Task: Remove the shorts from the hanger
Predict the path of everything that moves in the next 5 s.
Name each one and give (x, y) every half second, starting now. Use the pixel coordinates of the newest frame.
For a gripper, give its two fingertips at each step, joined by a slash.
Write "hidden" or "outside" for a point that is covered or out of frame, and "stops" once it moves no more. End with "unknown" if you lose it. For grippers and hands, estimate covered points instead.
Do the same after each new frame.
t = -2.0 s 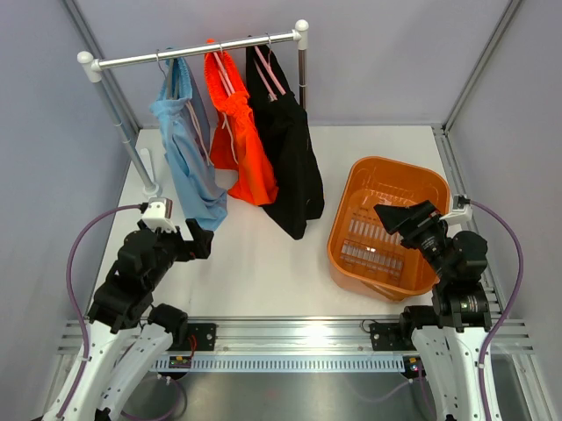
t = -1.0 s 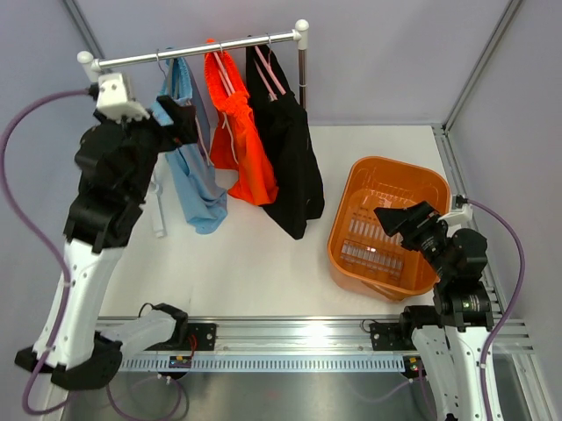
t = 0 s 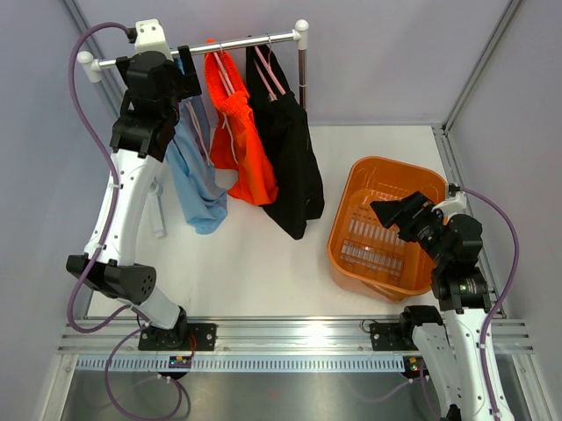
light blue shorts: (190, 147) (190, 147) (190, 143) (190, 139) (189, 142) (187, 178) (201, 225) (213, 243) (223, 252) (228, 253) (229, 254)
grey hanger: hidden hidden hidden hidden hidden (171, 140) (198, 197) (222, 225) (238, 238) (247, 236) (249, 235)
robot's left gripper: (148, 81)/(185, 73) (165, 89)/(193, 85) (173, 89)/(174, 89) (170, 87)/(172, 87) (167, 100)/(169, 100) (164, 139)/(166, 139) (198, 200)/(199, 200) (221, 231)/(222, 231) (238, 239)/(239, 239) (247, 239)/(247, 240) (248, 234)/(249, 235)
robot's right gripper: (373, 202)/(391, 213) (371, 202)/(390, 213) (370, 203)/(388, 214) (369, 203)/(387, 213) (368, 204)/(386, 213) (366, 206)/(385, 212) (350, 207)/(368, 208) (293, 229)/(313, 223) (280, 209)/(306, 205) (287, 212)/(309, 209) (291, 215)/(311, 212)

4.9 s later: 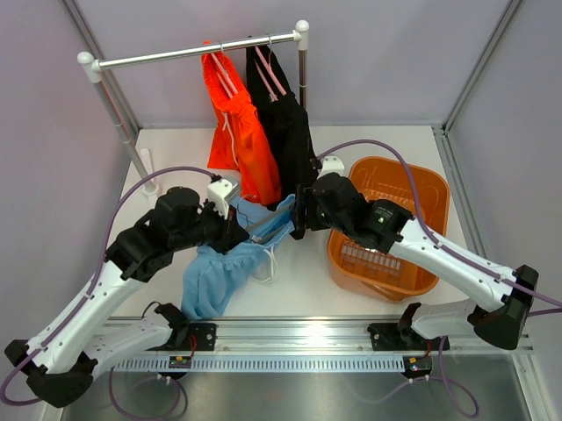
light blue shorts: (229, 254) (230, 254) (233, 252) (231, 249) (226, 249) (225, 252) (256, 251) (307, 240) (395, 187) (448, 158) (411, 168)
grey hanger: (249, 235) (250, 235) (251, 229) (250, 222) (236, 199) (215, 166) (205, 169) (204, 187) (206, 202) (208, 208) (208, 210)
robot's left gripper: (248, 234)/(249, 235) (250, 235)/(251, 236) (248, 233)/(249, 233) (241, 231)/(242, 232) (230, 207)/(231, 208) (212, 177)/(214, 177) (194, 155)/(195, 155) (197, 174)/(199, 174) (203, 201)/(204, 201) (207, 205)/(208, 205) (207, 207)/(208, 207)
robot's right gripper: (291, 215)/(311, 212) (289, 218)/(305, 215) (307, 203)/(307, 203) (313, 199)/(313, 199) (289, 225)/(289, 225) (271, 267)/(271, 267) (294, 284)/(294, 284) (335, 190)/(335, 190) (471, 74)/(471, 74) (534, 46)/(534, 46) (435, 70)/(435, 70)

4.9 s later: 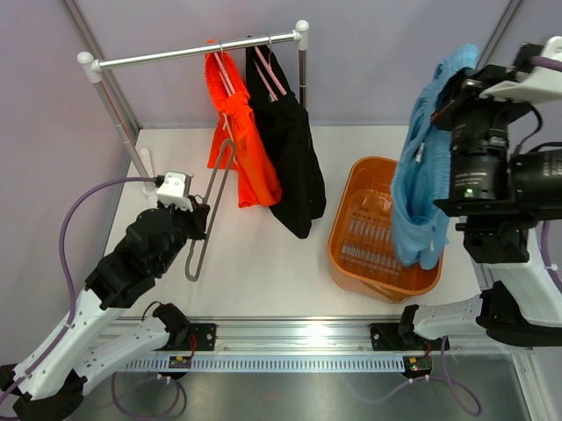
light blue shorts: (429, 162) (371, 185) (372, 231) (372, 246) stops
grey hanger: (209, 210) (207, 208) (209, 194) (202, 165) (189, 148) (176, 123) (167, 103) (168, 95) (169, 94) (168, 96) (167, 101)
robot's left gripper: (207, 206)/(208, 206) (206, 207)/(207, 207) (214, 191)/(215, 191) (199, 155)/(200, 155) (187, 134)/(189, 134) (175, 110)/(176, 110) (163, 96)/(164, 95) (163, 88)/(164, 88) (166, 84)/(167, 84) (160, 90)/(167, 88) (136, 87)/(149, 83)
robot's right gripper: (460, 62)/(460, 62) (413, 136)/(416, 136) (361, 202)/(397, 206) (338, 200)/(374, 201) (322, 203)/(356, 198) (311, 202)/(345, 194) (303, 200)/(337, 191) (303, 200)/(337, 191) (308, 201)/(342, 193) stops

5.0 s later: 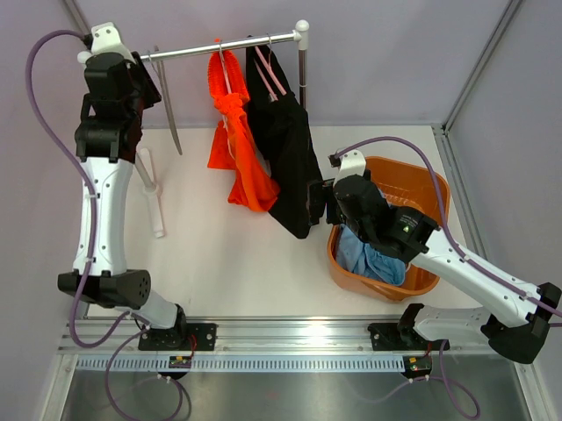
orange shorts: (237, 139) (237, 139) (237, 139) (238, 139) (239, 139) (235, 134) (227, 153) (225, 200) (224, 235) (220, 247) (218, 248)
pink hanger: (227, 83) (227, 83) (227, 83) hidden hidden hidden hidden (224, 153) (228, 196) (225, 210) (223, 208)
robot's left gripper: (137, 86)/(150, 82) (176, 73)/(192, 70) (212, 77)/(228, 75) (220, 75)/(238, 72) (228, 77)/(229, 77) (226, 77)/(227, 77) (214, 87)/(214, 87) (228, 151)/(228, 151) (229, 190)/(229, 190) (232, 201)/(232, 201) (225, 203)/(225, 203)
robot's right gripper: (309, 203)/(343, 195) (309, 203)/(343, 196) (318, 206)/(353, 198) (324, 207)/(359, 200) (326, 210)/(361, 203) (326, 210)/(361, 202) (318, 206)/(352, 197) (299, 189)/(334, 181) (262, 188)/(289, 179) (248, 190)/(271, 183) (262, 180)/(263, 180)

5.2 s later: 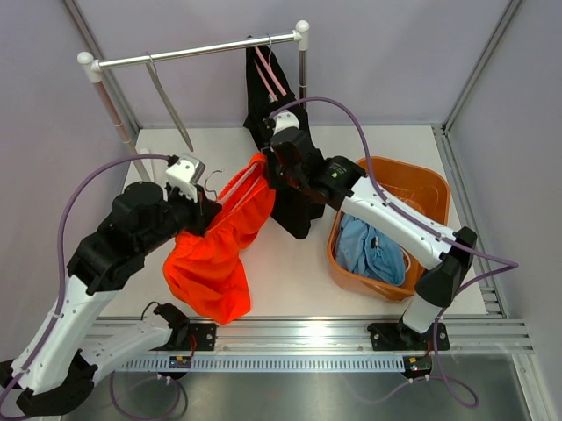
orange shorts: (217, 248) (216, 251) (219, 251) (217, 259) (222, 263) (239, 259) (303, 218) (380, 159) (437, 152) (411, 183) (378, 209)
pink hanger: (221, 207) (223, 210) (228, 201) (223, 182) (215, 174) (208, 165) (206, 160) (211, 168) (214, 173) (216, 175) (216, 178)
robot's left gripper: (221, 206)/(221, 206) (221, 215)/(221, 215) (224, 208)/(224, 208) (215, 182)/(216, 182) (217, 169)/(217, 169) (207, 158)/(208, 158) (203, 148)/(203, 148) (212, 160)/(212, 160) (214, 162)/(214, 162) (216, 165)/(216, 165) (215, 168)/(216, 168)
robot's right gripper: (267, 173)/(268, 173) (277, 170)/(277, 170) (278, 178)/(278, 178) (248, 215)/(248, 215) (235, 261)/(235, 260) (260, 216)/(261, 215) (305, 150)/(306, 150) (454, 39)/(456, 39) outside (452, 66)/(453, 66) (423, 147)/(424, 147)

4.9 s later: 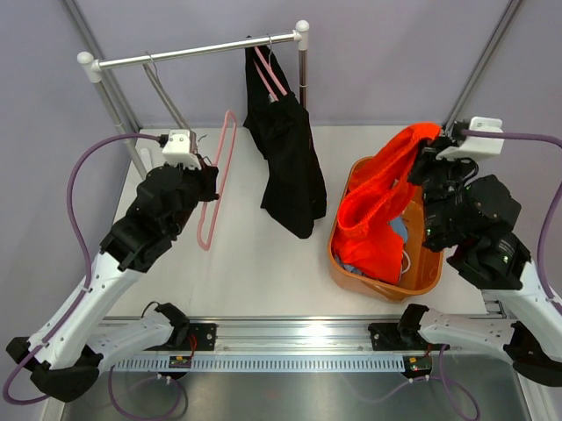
grey hanger: (170, 102) (170, 102) (169, 102) (163, 102) (158, 102) hidden (149, 102) (144, 103) (151, 102) (154, 102) (158, 102)
orange shorts: (379, 204) (371, 238) (374, 243) stops
pink hanger: (216, 180) (219, 167) (205, 145) (195, 152) (198, 136) (202, 109) (204, 89) (202, 85) (198, 92) (195, 95) (193, 95)
robot's left gripper: (216, 168)/(216, 168) (221, 152)/(221, 152) (209, 125)/(209, 125) (193, 139)/(193, 139) (197, 124)/(197, 124) (203, 87)/(203, 87) (203, 72)/(204, 72) (199, 71)/(199, 71) (191, 76)/(195, 75) (184, 83)/(194, 81) (194, 79)/(212, 78)
robot's right gripper: (423, 136)/(424, 136) (374, 201)/(385, 203) (348, 199)/(376, 201) (342, 198)/(370, 200) (340, 199)/(368, 201) (338, 197)/(367, 197) (336, 195)/(364, 194) (334, 195)/(362, 194) (332, 196)/(360, 195) stops

